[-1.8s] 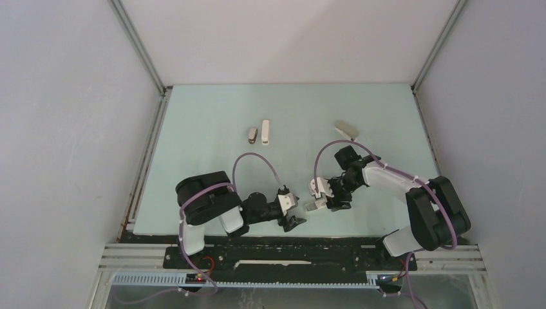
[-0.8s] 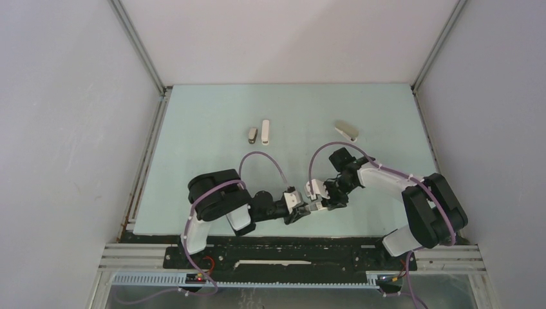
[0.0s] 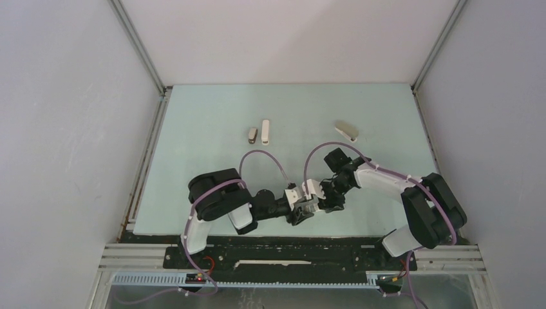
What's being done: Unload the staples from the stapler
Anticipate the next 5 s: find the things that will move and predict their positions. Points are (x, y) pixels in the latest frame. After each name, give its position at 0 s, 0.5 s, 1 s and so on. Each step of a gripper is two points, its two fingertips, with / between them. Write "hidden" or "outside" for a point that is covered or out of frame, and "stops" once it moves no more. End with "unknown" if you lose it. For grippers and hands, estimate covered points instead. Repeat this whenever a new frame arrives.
robot's left gripper: (309, 200)/(314, 213) (293, 188)/(305, 208) (272, 187)/(288, 197) (290, 210)/(297, 212) (299, 212)/(304, 212) (302, 210)/(305, 209) (305, 207)/(307, 207) (307, 207)/(308, 207) (307, 208)/(308, 207) (305, 208)/(307, 207) (299, 209)/(301, 209)
robot's right gripper: (327, 212)/(323, 200) (331, 205)/(328, 190) (333, 201)/(332, 199) (335, 203)/(335, 201) (334, 204)/(334, 203) (333, 205)/(333, 203) (332, 205)/(332, 203) (330, 205)/(330, 204) (327, 206)/(326, 205) stops

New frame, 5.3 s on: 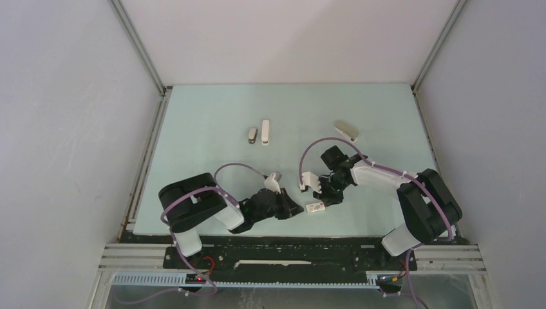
robot's left gripper: (302, 209)/(303, 209) (308, 208)/(308, 208) (292, 210)/(294, 210) (254, 173)/(273, 177) (192, 138)/(217, 138) (181, 147)/(207, 146) stops
robot's right gripper: (326, 205)/(325, 203) (325, 205)/(324, 203) (330, 198)/(330, 196) (347, 180)/(355, 158) (364, 132)/(388, 116) (365, 131)/(387, 127) (369, 124)/(393, 123) stops

